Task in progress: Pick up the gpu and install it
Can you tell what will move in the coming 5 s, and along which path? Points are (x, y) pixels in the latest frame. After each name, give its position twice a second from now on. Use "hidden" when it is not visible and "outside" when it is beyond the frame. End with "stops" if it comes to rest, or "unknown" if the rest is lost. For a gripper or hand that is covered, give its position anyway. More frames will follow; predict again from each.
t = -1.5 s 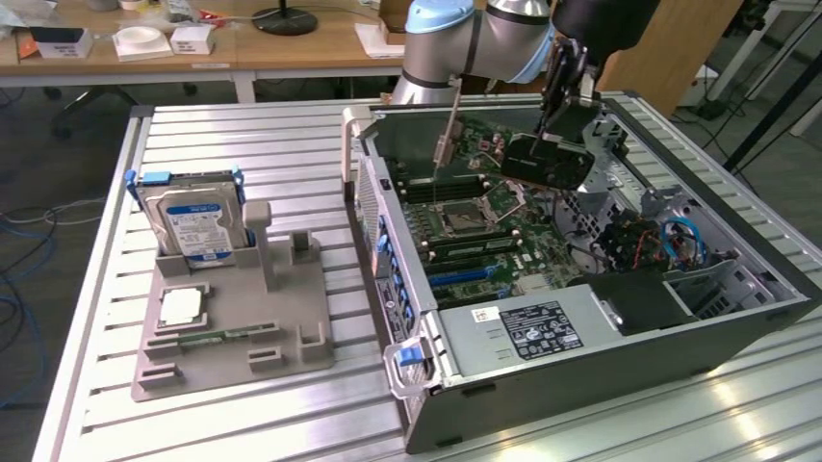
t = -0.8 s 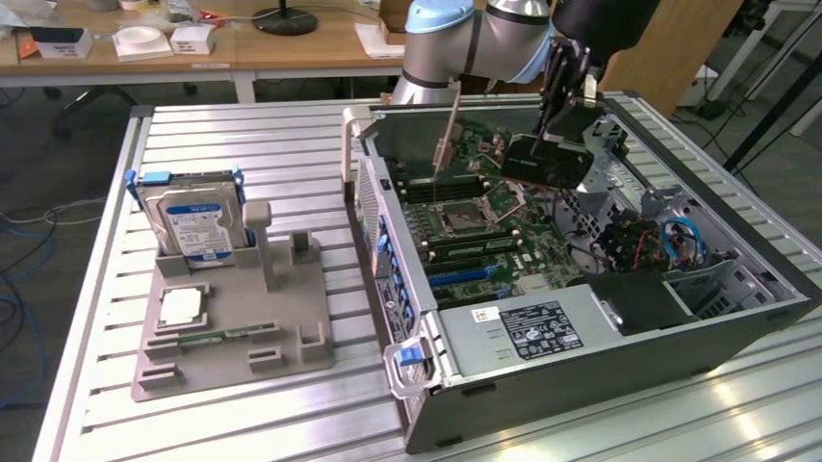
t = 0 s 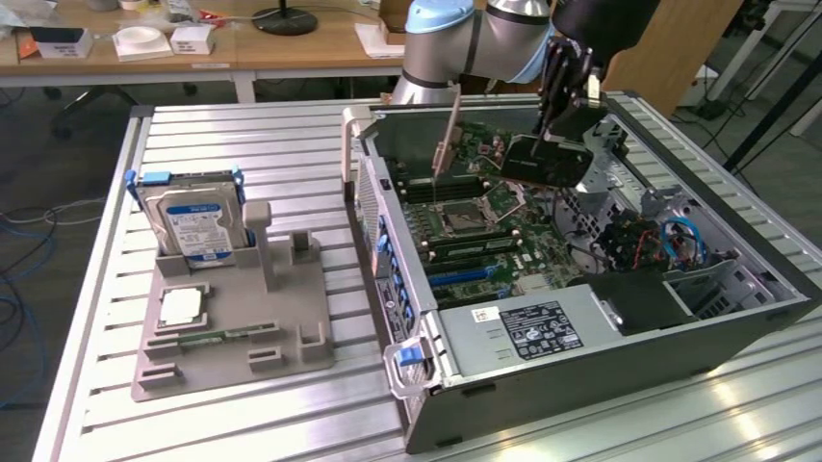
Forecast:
graphics card: (510, 153) (510, 153) (510, 154) (510, 155) (509, 157) (509, 158) (509, 159) (509, 160) (510, 163) (511, 167) (510, 170)

